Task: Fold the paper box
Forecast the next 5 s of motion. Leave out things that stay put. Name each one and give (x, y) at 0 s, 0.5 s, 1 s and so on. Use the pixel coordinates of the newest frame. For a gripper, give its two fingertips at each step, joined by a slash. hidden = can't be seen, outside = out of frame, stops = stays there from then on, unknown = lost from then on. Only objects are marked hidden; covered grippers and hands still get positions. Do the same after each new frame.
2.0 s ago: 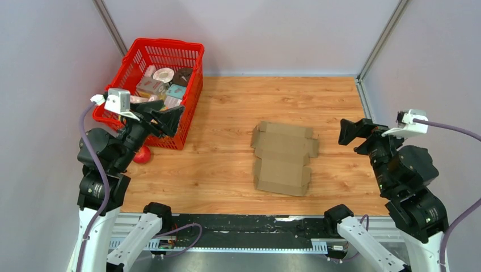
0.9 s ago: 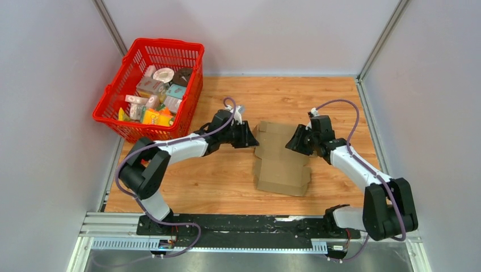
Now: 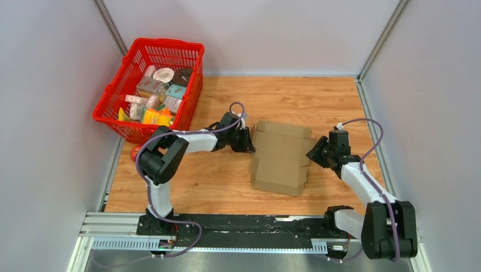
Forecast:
brown cardboard box: (281, 158) (281, 158) (281, 158) (278, 164) (270, 163) (267, 168) (265, 170) (261, 161) (259, 144) (253, 147) (252, 151)
robot's left gripper: (252, 151)/(255, 151) (244, 137)/(255, 138) (246, 131)/(254, 133) (248, 133)/(248, 133) (243, 128)/(243, 128) (237, 133)/(237, 133) (235, 135)/(235, 135) (230, 129)/(230, 129) (232, 117)/(238, 119) (263, 101)/(264, 101) (269, 116)/(269, 116)
robot's right gripper: (307, 154)/(312, 158) (285, 125)/(295, 128) (276, 130)/(288, 131) (271, 123)/(282, 121) (267, 137)/(276, 132) (268, 135)/(277, 128) (266, 141)/(269, 137) (266, 134)/(266, 134) (275, 123)/(275, 123) (269, 130)/(269, 130) (269, 130)/(269, 130)

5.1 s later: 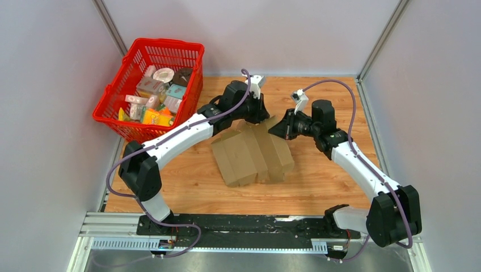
brown cardboard box: (253, 153) (253, 152) (253, 152) (253, 151) (252, 150) (252, 149) (254, 149) (259, 147) (256, 152) (258, 160) (262, 163)
robot's left gripper: (270, 116)/(270, 116) (272, 114)/(272, 114) (276, 121)/(276, 121) (232, 113)/(232, 113) (230, 121)/(230, 121) (237, 118)/(237, 118) (244, 126)/(244, 126) (254, 126)/(254, 126) (256, 131)/(256, 131) (235, 129)/(245, 131) (246, 121)/(257, 125)

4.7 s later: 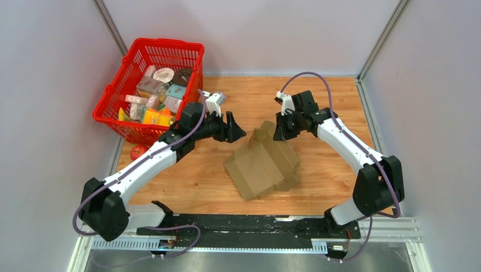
brown cardboard box: (263, 163) (261, 162) (260, 160) (260, 155) (261, 150) (261, 147) (261, 147) (265, 149) stops
robot's left gripper: (234, 130)/(246, 133) (252, 118)/(260, 123) (251, 122)/(255, 125) (245, 123)/(245, 123) (237, 123)/(237, 123) (234, 124)/(234, 124) (236, 124)/(236, 124) (229, 127)/(239, 129) (226, 137)/(239, 139) (235, 138)/(249, 141) (236, 138)/(247, 140)
robot's right gripper: (275, 138)/(275, 138) (269, 136)/(269, 136) (265, 134)/(265, 134) (265, 127)/(279, 126) (259, 110)/(276, 124) (258, 113)/(264, 128) (256, 112)/(258, 120) (256, 121)/(256, 121) stops

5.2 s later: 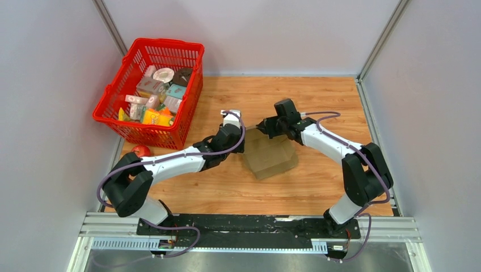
robot's left gripper: (234, 139)/(243, 140) (229, 142)/(239, 144) (225, 146)/(238, 149) (237, 147)/(245, 150) (241, 141)/(248, 144) (242, 143)/(246, 145) (240, 143)/(250, 148) (239, 139)/(247, 143) (241, 139)/(249, 143) (240, 142)/(248, 146) (240, 139)/(247, 141)

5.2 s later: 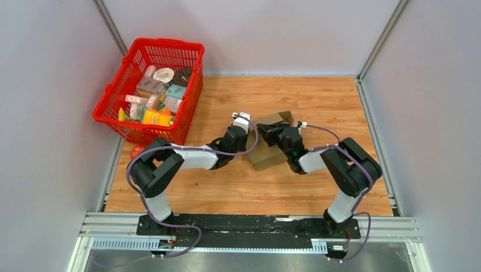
brown cardboard box: (268, 141) (264, 146) (261, 148) (258, 149) (257, 151) stops
robot's left gripper: (241, 136)/(245, 137) (238, 132)/(238, 132) (237, 133)/(237, 133) (234, 135)/(234, 135) stops
robot's right gripper: (258, 124)/(258, 124) (256, 127)/(256, 127) (256, 129)/(256, 130) (262, 133)/(279, 139) (272, 130)/(286, 133) (268, 127)/(274, 130) (271, 130)/(271, 130) (277, 138)/(277, 138) (282, 145)/(282, 145) (279, 146)/(279, 146) (271, 145)/(271, 145)

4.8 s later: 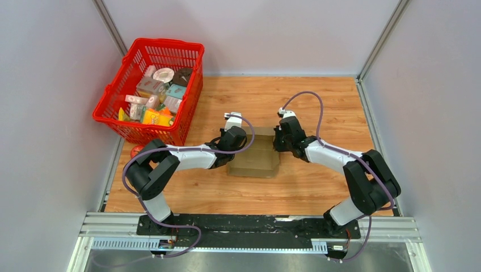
robot's right gripper: (275, 144)/(275, 144) (272, 146)/(272, 146) (278, 156)/(278, 156) (281, 157)/(284, 158) (281, 145)/(287, 145) (285, 143)/(285, 143) (283, 146)/(283, 146) (278, 146)/(283, 146) (277, 154)/(287, 155) (280, 151)/(283, 151) (276, 151)/(276, 151)

